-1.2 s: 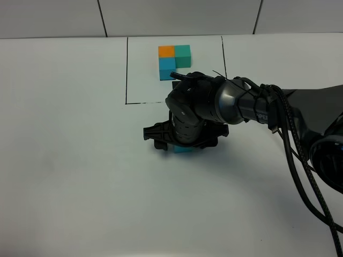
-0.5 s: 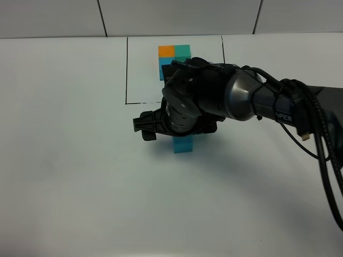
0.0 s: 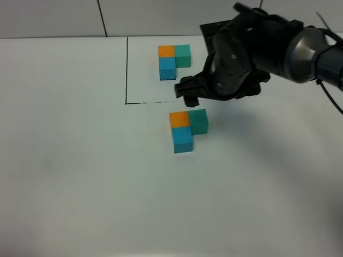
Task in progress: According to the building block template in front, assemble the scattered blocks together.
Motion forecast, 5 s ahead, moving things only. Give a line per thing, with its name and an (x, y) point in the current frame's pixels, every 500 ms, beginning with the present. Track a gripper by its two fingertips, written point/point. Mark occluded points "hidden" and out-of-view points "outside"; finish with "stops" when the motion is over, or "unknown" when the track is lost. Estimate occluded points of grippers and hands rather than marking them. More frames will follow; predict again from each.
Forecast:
black robot gripper: (192, 104)/(252, 93) (243, 74)/(293, 64) (293, 45)/(333, 35) outside outside outside outside outside outside outside outside

